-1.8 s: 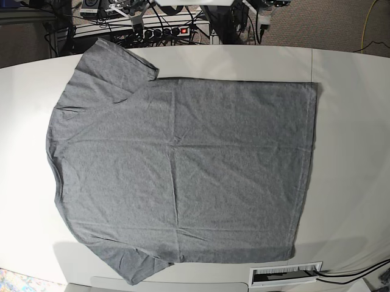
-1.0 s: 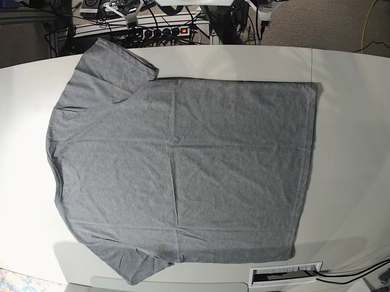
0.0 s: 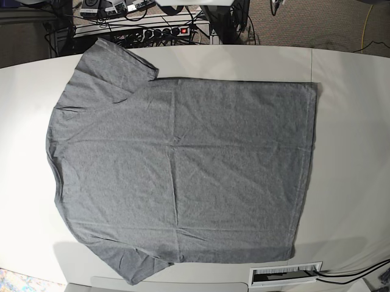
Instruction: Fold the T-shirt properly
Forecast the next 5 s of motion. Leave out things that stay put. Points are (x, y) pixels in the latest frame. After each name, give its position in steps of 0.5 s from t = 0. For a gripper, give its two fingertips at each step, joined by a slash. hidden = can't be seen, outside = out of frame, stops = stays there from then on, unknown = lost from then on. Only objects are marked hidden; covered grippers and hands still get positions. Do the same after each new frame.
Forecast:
robot's left gripper: outside outside outside (277, 42)/(277, 41) (300, 78)/(299, 77) (313, 85)/(309, 73) (307, 91)/(304, 79) (308, 93)/(304, 81) (293, 102)/(290, 90) (305, 103)/(305, 102) (307, 80)/(307, 79)
robot's right gripper: outside outside (65, 16)/(65, 17) (65, 34)/(65, 34) (66, 54)/(65, 54) (70, 51)/(61, 59) (70, 51)/(61, 59) (69, 52)/(61, 60) (68, 53)/(60, 61) (67, 56)/(59, 64) (65, 49)/(57, 58)

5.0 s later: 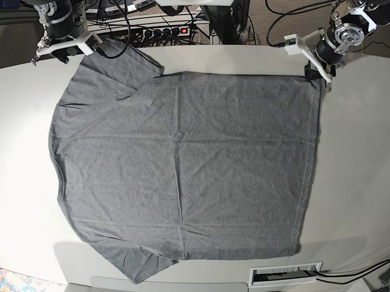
grey T-shirt: (179, 161) (179, 161) (179, 161) (179, 161) (179, 161) (179, 160) (182, 149) (181, 148) (181, 147) (183, 145) (185, 141)
robot's left gripper: (307, 80)/(307, 79) (313, 65)/(313, 65) (308, 65)/(308, 64) (307, 65)/(307, 64) (307, 65)/(307, 64) (306, 64)/(306, 64) (309, 63)/(309, 62) (312, 51)/(312, 51) (316, 96)/(314, 84) (323, 89)/(322, 75) (314, 87)/(312, 72)
robot's right gripper: (65, 49)/(57, 58) (101, 28)/(90, 44) (95, 37)/(84, 52) (89, 42)/(78, 55) (95, 44)/(85, 56) (90, 45)/(86, 51) (99, 29)/(99, 30) (73, 43)/(72, 44) (75, 42)/(74, 43) stops

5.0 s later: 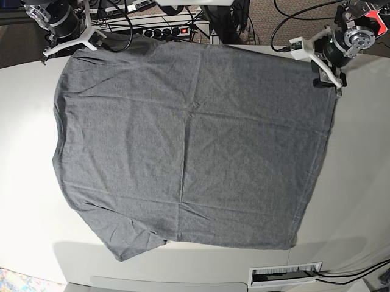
grey T-shirt: (185, 141) (185, 141) (187, 141) (195, 136) (197, 141) (197, 149) (195, 159) (192, 164) stops
robot's left gripper: (314, 87)/(312, 72) (322, 80)/(322, 66) (327, 82)/(327, 81) (333, 63)/(333, 62) (346, 51)/(346, 51) (341, 86)/(341, 85) (329, 132)/(329, 131) (327, 157)/(327, 156) (329, 161)/(328, 160) (330, 160)/(324, 151) (302, 131)/(298, 124)
robot's right gripper: (76, 42)/(75, 43) (76, 42)/(75, 43) (76, 42)/(75, 43) (66, 47)/(66, 48) (53, 60)/(52, 61) (51, 93)/(50, 94) (42, 121)/(41, 121) (47, 136)/(46, 136) (54, 150)/(53, 151) (59, 146)/(49, 152) (61, 145)/(48, 151)

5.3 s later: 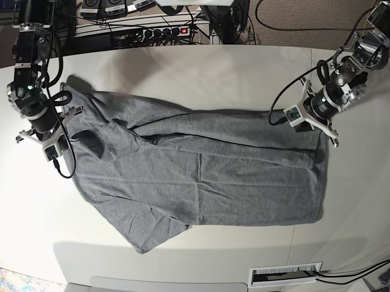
grey T-shirt: (191, 165) (193, 164) (198, 163) (202, 161) (205, 157) (206, 146) (207, 131) (211, 120) stops
robot's left gripper: (297, 135)/(296, 134) (310, 134)/(310, 133) (320, 122)/(319, 121) (320, 117)/(320, 117) (330, 109)/(330, 109) (335, 100)/(335, 100) (340, 78)/(340, 77) (347, 92)/(347, 92) (337, 144)/(337, 144) (346, 184)/(340, 179) (355, 188)/(344, 183)
robot's right gripper: (64, 141)/(64, 141) (72, 113)/(71, 113) (74, 100)/(74, 100) (97, 94)/(97, 95) (88, 94)/(88, 94) (78, 87)/(77, 87) (79, 60)/(79, 61) (67, 76)/(66, 76) (61, 98)/(61, 98) (66, 107)/(59, 109) (66, 107)/(59, 109)

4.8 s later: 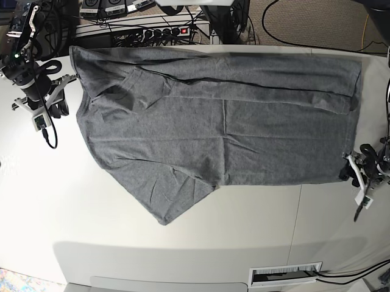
grey T-shirt: (211, 120) (211, 120) (211, 120) (211, 120) (210, 120) (210, 120) (211, 119) (211, 119) (211, 119) (214, 119) (217, 113)
robot's left gripper: (353, 186)/(341, 180) (343, 183)/(332, 178) (345, 184)/(334, 178) (343, 180)/(332, 175) (327, 175)/(326, 175) (340, 181)/(339, 180) (347, 174)/(346, 173) (346, 174)/(345, 174) (346, 174)/(345, 174) (352, 175)/(351, 174) (367, 169)/(366, 168)
robot's right gripper: (66, 106)/(59, 109) (66, 107)/(59, 109) (66, 107)/(59, 109) (66, 107)/(59, 109) (65, 117)/(58, 119) (60, 139)/(54, 141) (93, 175)/(84, 179) (113, 176)/(105, 180) (115, 172)/(115, 172) (110, 179)/(109, 179) (110, 147)/(110, 148)

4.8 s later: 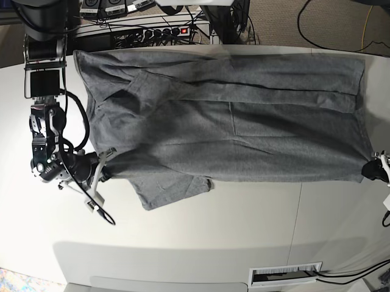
grey T-shirt: (218, 119) (217, 107) (216, 96) (218, 91) (219, 91) (217, 92) (213, 94) (209, 96) (207, 97) (208, 96) (210, 94)
robot's left gripper: (365, 176)/(364, 175) (365, 149)/(365, 149) (369, 127)/(368, 127) (370, 104)/(369, 103) (366, 99)/(366, 99) (355, 94)/(348, 90) (349, 101)/(342, 95) (338, 107)/(330, 101) (336, 108)/(329, 102) (334, 110)/(327, 103) (333, 111)/(325, 104)
robot's right gripper: (105, 170)/(105, 170) (111, 128)/(111, 128) (89, 109)/(89, 109) (84, 108)/(84, 108) (84, 103)/(83, 103) (102, 135)/(91, 140) (130, 150)/(120, 154) (137, 146)/(127, 149) (135, 145)/(134, 145) (147, 140)/(146, 141) (148, 94)/(148, 94)

